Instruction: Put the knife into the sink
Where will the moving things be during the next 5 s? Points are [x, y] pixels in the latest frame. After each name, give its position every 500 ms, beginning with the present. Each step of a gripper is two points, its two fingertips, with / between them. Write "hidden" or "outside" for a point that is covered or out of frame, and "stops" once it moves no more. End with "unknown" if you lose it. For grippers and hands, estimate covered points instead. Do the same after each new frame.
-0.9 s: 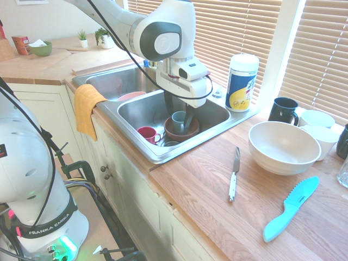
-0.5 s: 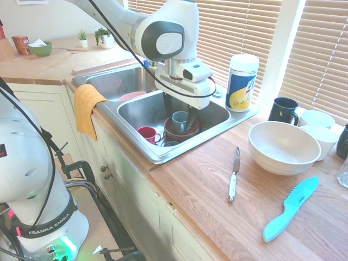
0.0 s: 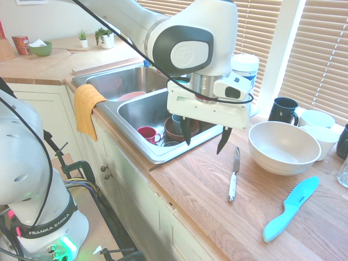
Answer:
white-handled table knife: [234, 174] [234, 174] [234, 174] [234, 174] [234, 174] [234, 174] [233, 173] [231, 169] [228, 153] [214, 129] [191, 115]
robot gripper: [189, 146]/[217, 154] [202, 164]/[233, 173] [215, 177]/[246, 187] [214, 185]/[246, 194] [215, 187]/[244, 197] [220, 188]/[237, 195] [223, 189]/[231, 193] [223, 186]/[228, 189] [219, 168]/[225, 171] [204, 140]/[209, 143] [178, 122]/[181, 125]

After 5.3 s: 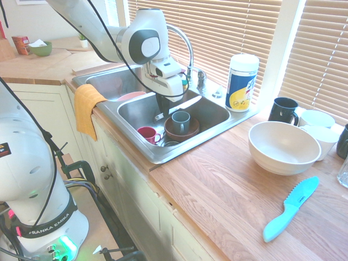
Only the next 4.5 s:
white-handled table knife: [178, 108] [183, 116] [189, 124] hidden hidden hidden hidden hidden hidden hidden
robot gripper: [163, 115]/[166, 118] [168, 123]/[172, 126] [174, 132]/[177, 135] [175, 137]/[178, 141] [176, 143]/[179, 146] [176, 146]/[179, 149] [176, 148]/[180, 151] [175, 147]/[181, 154] [172, 142]/[184, 154] [171, 136]/[184, 150]

